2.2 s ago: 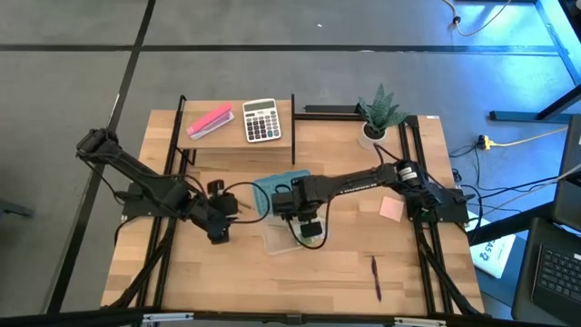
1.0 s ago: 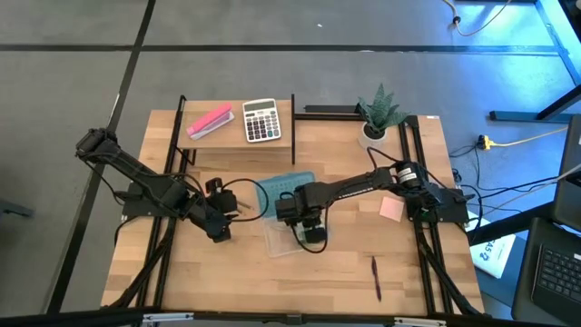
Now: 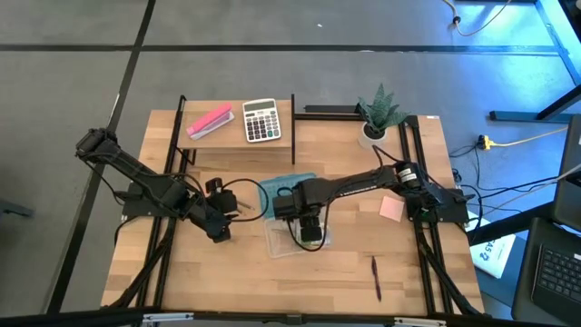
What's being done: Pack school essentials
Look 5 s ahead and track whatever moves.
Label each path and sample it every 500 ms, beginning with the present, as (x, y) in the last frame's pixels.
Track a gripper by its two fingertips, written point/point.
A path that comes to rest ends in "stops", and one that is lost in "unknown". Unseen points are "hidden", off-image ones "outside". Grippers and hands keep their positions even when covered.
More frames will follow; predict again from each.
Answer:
robot's left gripper: (237, 207)/(238, 215) (230, 202)/(232, 209) (226, 201)/(230, 207) (215, 190)/(221, 193) (219, 188)/(221, 195) (212, 190)/(215, 196) stops
robot's right gripper: (308, 220)/(307, 211) (312, 218)/(312, 208) (321, 205)/(323, 194) (325, 195)/(328, 184) (325, 195)/(327, 184) (325, 195)/(326, 184) (325, 195)/(326, 184) (324, 195)/(325, 184) stops

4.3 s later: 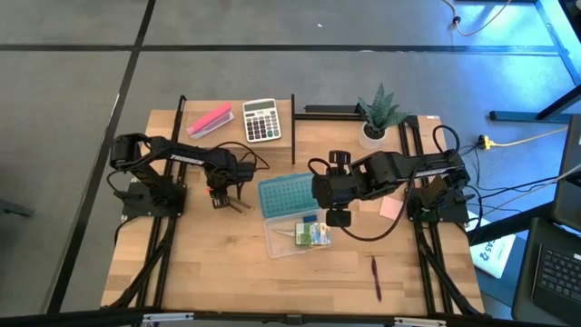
pencil with pink eraser cap: (233, 200) hidden hidden hidden hidden hidden hidden (240, 177) (249, 196) (274, 213) (286, 216)
pencil with orange eraser cap: (226, 203) (220, 207) (214, 211) stops
robot's left gripper: (214, 186)/(216, 193) (209, 188)/(211, 195) (214, 187)/(215, 194) (215, 188)/(215, 194) (215, 191)/(215, 193) (212, 190)/(212, 191) (208, 187)/(208, 189) (215, 187)/(215, 188) (238, 205)/(238, 207) (267, 219)/(267, 221) (272, 223)/(273, 225)
robot's right gripper: (323, 195)/(324, 184) (323, 193)/(323, 181) (322, 191)/(323, 180) (322, 191)/(323, 180) (323, 191)/(323, 180) (323, 190)/(324, 178) (325, 186)/(326, 174) (326, 186)/(327, 174) (336, 181)/(337, 169) (337, 185)/(338, 173) (337, 186)/(338, 173)

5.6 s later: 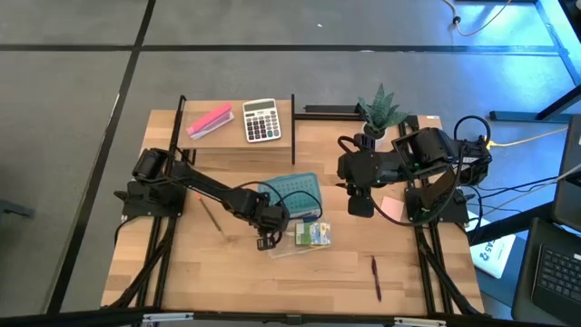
robot's left gripper: (272, 225)/(272, 227) (272, 224)/(272, 227) (272, 223)/(272, 226) (269, 224)/(270, 227) (245, 207)/(246, 210) (209, 214)/(212, 217) (206, 218)/(208, 220) (212, 215)/(214, 218) (216, 211)/(218, 213) (221, 202)/(223, 205) (203, 194)/(206, 197)

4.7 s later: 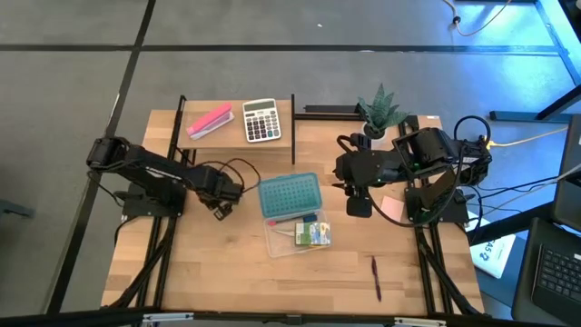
robot's left gripper: (210, 199)/(212, 202) (199, 194)/(202, 196) (200, 193)/(202, 195) (199, 193)/(203, 197) (195, 195)/(198, 199) (197, 195)/(201, 199) (195, 195)/(199, 199) (197, 198)/(197, 198) (196, 202)/(197, 203) (213, 202)/(213, 202) (239, 216)/(240, 217)

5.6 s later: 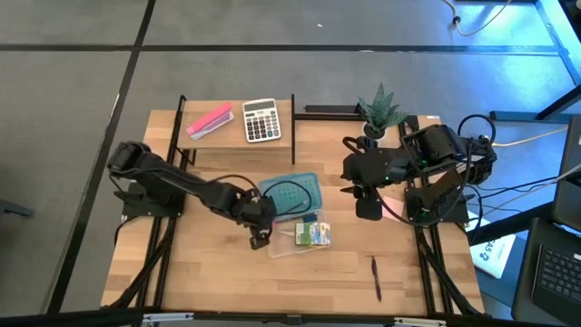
pencil with orange eraser cap: (282, 214) (289, 217) (290, 219) stops
robot's left gripper: (266, 223)/(267, 224) (272, 223)/(273, 224) (272, 225)/(272, 227) (271, 226)/(272, 227) (271, 224)/(272, 229) (271, 220)/(273, 225) (271, 206)/(272, 212) (249, 193)/(250, 199) (243, 189)/(245, 194) stops
robot's right gripper: (342, 191)/(342, 179) (341, 191)/(342, 179) (341, 191)/(342, 179) (341, 191)/(342, 179) (341, 191)/(342, 179) (341, 191)/(342, 179) (343, 191)/(344, 179) (356, 192)/(358, 180) (381, 234)/(389, 229) (379, 270)/(390, 268) (373, 269)/(383, 267)

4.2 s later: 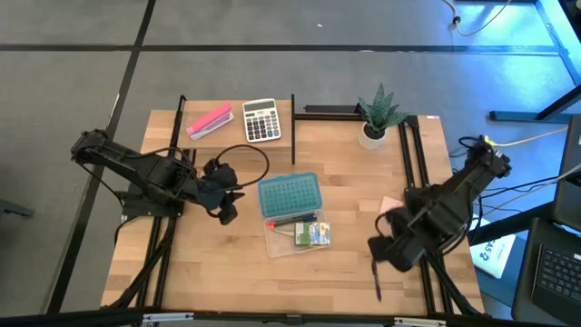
maroon pen: (376, 278) (376, 278) (376, 278) (376, 278) (376, 278) (375, 278) (370, 272) (357, 254) (329, 221) (308, 212) (300, 216)
robot's right gripper: (388, 251)/(398, 249) (374, 272)/(385, 271) (372, 269)/(382, 267) (372, 267)/(381, 266) (370, 269)/(379, 267) (372, 268)/(376, 267) (366, 267)/(370, 266) (351, 251)/(354, 248) (327, 220)/(328, 217) (295, 209)/(295, 205) (294, 217)/(294, 213)

